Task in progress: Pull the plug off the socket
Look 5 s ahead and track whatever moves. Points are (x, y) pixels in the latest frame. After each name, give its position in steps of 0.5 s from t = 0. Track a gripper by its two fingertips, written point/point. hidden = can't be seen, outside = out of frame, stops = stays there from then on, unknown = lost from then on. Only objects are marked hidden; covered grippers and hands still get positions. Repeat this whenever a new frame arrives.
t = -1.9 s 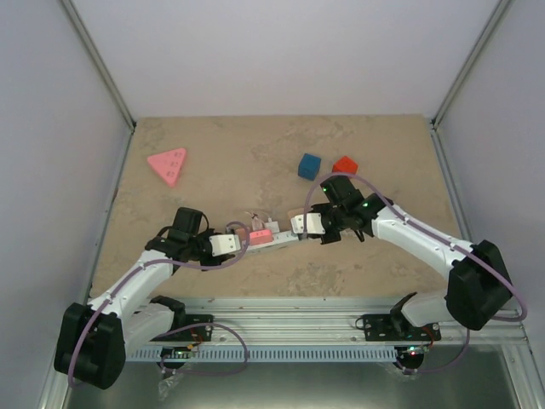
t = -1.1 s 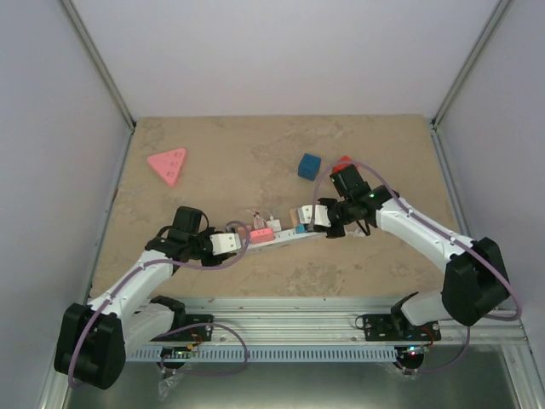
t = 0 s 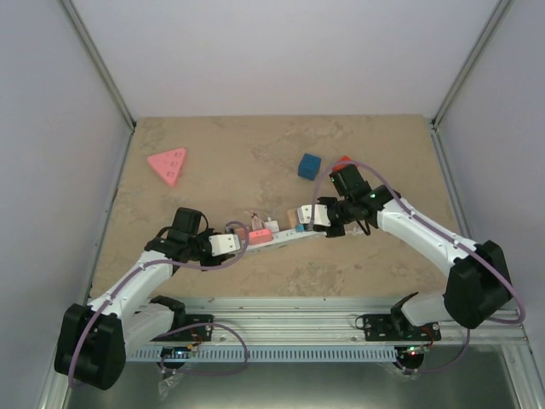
robot's right gripper: (307, 228)/(306, 224) (309, 224)/(308, 219) (320, 202)/(321, 197) (338, 187)/(339, 182) (362, 183)/(364, 179) (377, 184)/(380, 180) (379, 185)/(381, 182) (376, 188)/(383, 179) (370, 191)/(381, 175) (336, 203)/(346, 171) (295, 230)/(290, 198)

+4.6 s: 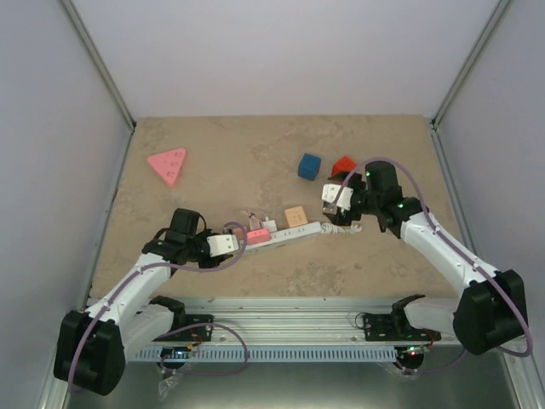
robot's right gripper: (324, 213)/(329, 180) (287, 235)/(280, 205) (270, 241)/(264, 221) (263, 242)/(259, 226) (258, 244)/(255, 233) stops

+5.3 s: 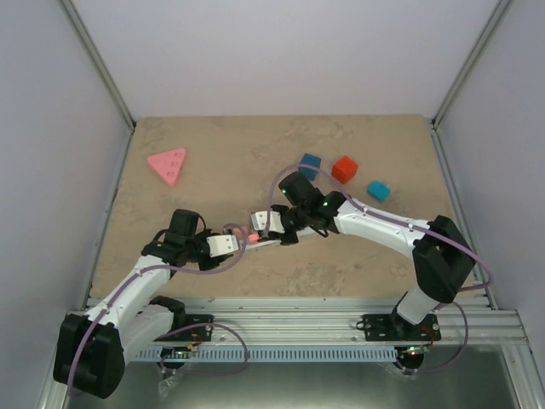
pink square plug adapter: (259, 236) (259, 236) (259, 235) (260, 235) (261, 234) (264, 232) (286, 208) (314, 182) (348, 164) hidden (398, 195)
robot's right gripper: (259, 239)/(258, 234) (258, 240)/(257, 235) (258, 239)/(257, 234) (260, 239)/(258, 233) (259, 239)/(257, 234) (263, 236)/(262, 231) (283, 213)/(282, 208) (310, 185)/(310, 180) (347, 164)/(350, 159) (388, 178)/(392, 174) (398, 196)/(401, 192)

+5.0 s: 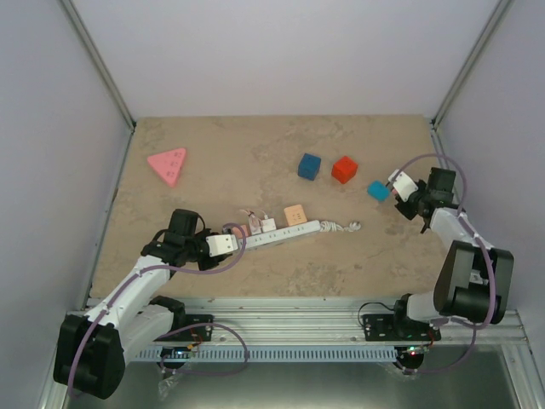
pink square plug adapter: (399, 195) (398, 202) hidden hidden hidden hidden hidden (399, 208) stops
robot's left gripper: (228, 244)/(230, 253) (228, 244)/(230, 254) (228, 244)/(230, 254) (228, 244)/(230, 254) (228, 244)/(230, 254) (228, 244)/(230, 254) (228, 244)/(230, 254) (228, 244)/(230, 254) (227, 244)/(230, 254) (226, 242)/(228, 252) (226, 230)/(232, 251)
robot's right gripper: (398, 195)/(401, 192) (396, 204)/(399, 201) (394, 204)/(397, 201) (393, 216)/(399, 207) (388, 222)/(398, 204) (368, 223)/(376, 198) (325, 238)/(323, 212) (313, 237)/(311, 215) (311, 234)/(309, 222) stops

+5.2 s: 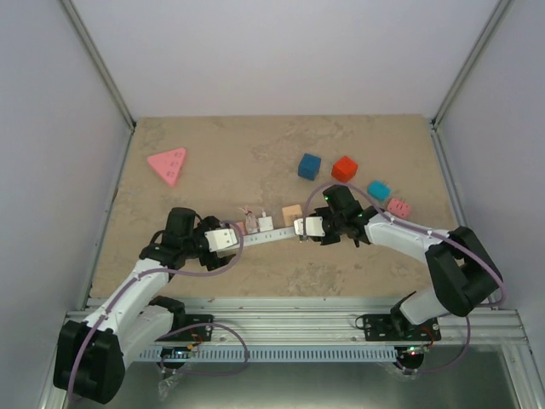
white power strip: (269, 235) (271, 229) (273, 222) (273, 222) (273, 224) (273, 229) stops
robot's left gripper: (225, 225)/(234, 254) (225, 224)/(235, 255) (224, 225)/(234, 255) (226, 221)/(233, 246) (228, 221)/(231, 235) (227, 228)/(228, 238) (226, 227)/(228, 242) stops
robot's right gripper: (308, 233)/(307, 223) (311, 227)/(310, 217) (314, 223)/(314, 214) (314, 223)/(313, 214) (314, 224)/(314, 215) (315, 232)/(314, 215) (317, 238)/(314, 216) (321, 236)/(318, 206) stops

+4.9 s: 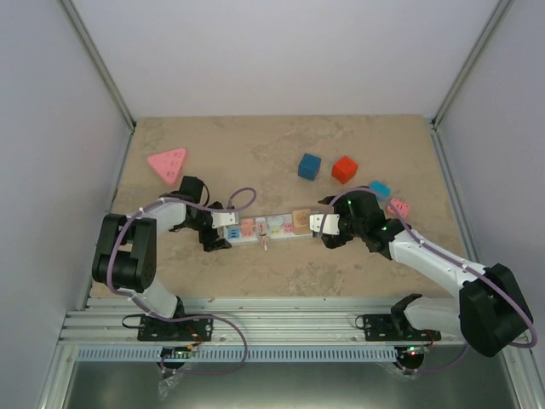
robot's right gripper: (320, 234)/(320, 202) (319, 230)/(319, 198) (313, 223)/(310, 191) (313, 234)/(308, 202) (311, 237)/(305, 206) (310, 233)/(305, 201) (310, 231)/(306, 200) stops

